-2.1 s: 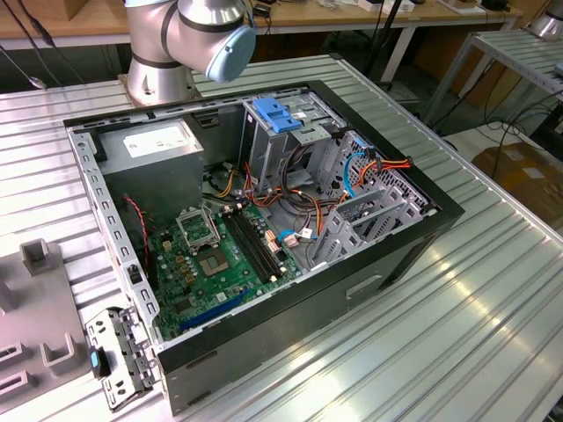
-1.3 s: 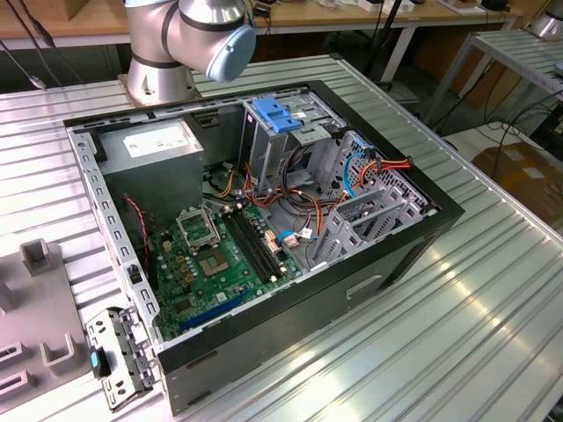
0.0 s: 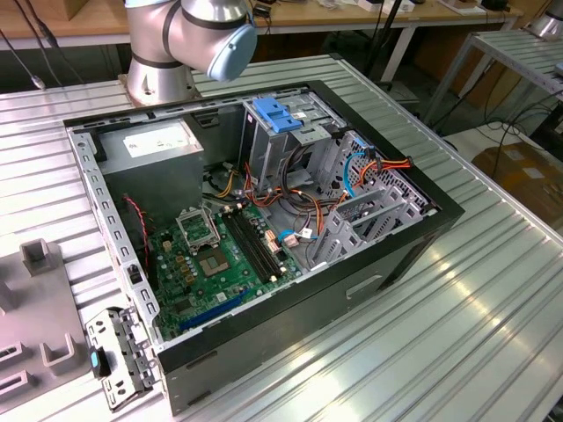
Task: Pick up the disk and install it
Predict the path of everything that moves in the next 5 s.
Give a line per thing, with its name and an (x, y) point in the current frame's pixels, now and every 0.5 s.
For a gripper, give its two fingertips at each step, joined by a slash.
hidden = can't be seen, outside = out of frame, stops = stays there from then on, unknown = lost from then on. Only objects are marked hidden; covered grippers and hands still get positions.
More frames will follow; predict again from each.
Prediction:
hard disk in blue caddy: hidden hidden hidden hidden hidden (4, 136) (7, 127) (11, 113) (16, 99) (20, 91) (25, 84)

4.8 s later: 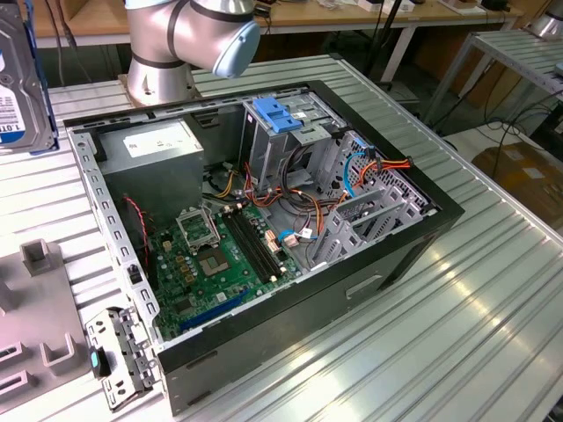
hard disk in blue caddy: (23, 86) (27, 82) (31, 80) (33, 77) (37, 79) (40, 80) (43, 81) (47, 83) (56, 81) (65, 80) (74, 79)
gripper: outside outside outside outside outside outside outside outside outside outside (9, 46)/(13, 63)

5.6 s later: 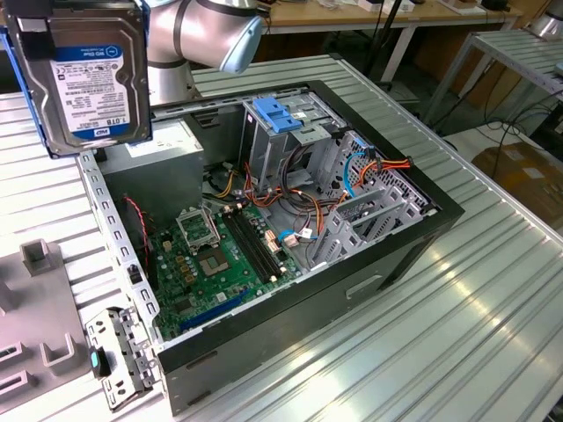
hard disk in blue caddy: (85, 77) (94, 77) (102, 77) (121, 77) (134, 77) (152, 77) (170, 77) (180, 77) (190, 78) (198, 79) (199, 79)
gripper: (34, 44)/(39, 60) (52, 43)/(58, 59) (60, 45)/(67, 61) (76, 47)/(84, 63) (95, 48)/(102, 64) (113, 48)/(122, 63) (132, 48)/(141, 62) (147, 48)/(156, 62) (157, 49)/(166, 63) (163, 50)/(173, 64) (164, 50)/(174, 64)

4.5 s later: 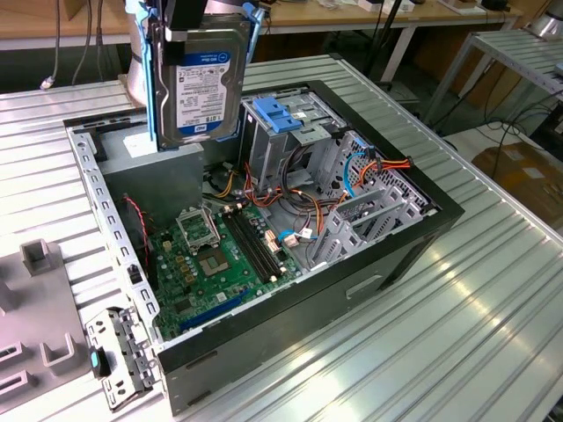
hard disk in blue caddy: (198, 79) (199, 79) (199, 80) (200, 81) (200, 82) (201, 83) (202, 84) (204, 86) (206, 88) (208, 91) (210, 93)
gripper: (163, 50)/(173, 64) (164, 50)/(174, 64) (165, 51)/(174, 64) (166, 52)/(175, 66) (166, 53)/(176, 67) (167, 54)/(177, 68) (168, 55)/(178, 69) (169, 57)/(179, 71) (170, 59)/(181, 73) (172, 61)/(182, 75) (174, 63)/(184, 77)

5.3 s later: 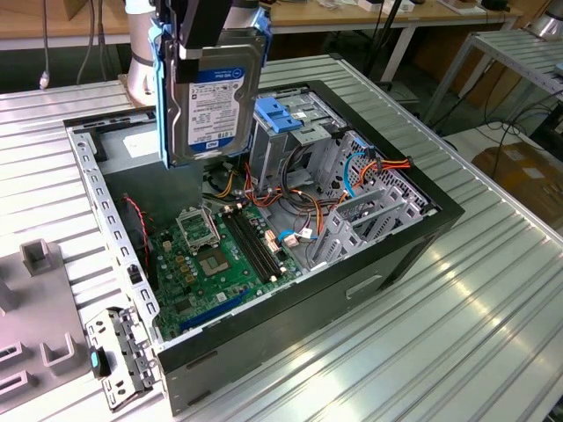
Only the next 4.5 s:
hard disk in blue caddy: (211, 95) (216, 101) (220, 108) (224, 114) (228, 119) (235, 126) (245, 138) (266, 138) (286, 138) (306, 138)
gripper: (176, 67)/(187, 82) (180, 72)/(190, 87) (185, 79)/(196, 95) (190, 86)/(202, 102) (193, 90)/(205, 107) (199, 99)/(212, 116) (216, 111)/(230, 129) (244, 111)/(258, 128) (270, 108)/(285, 124) (283, 110)/(298, 127)

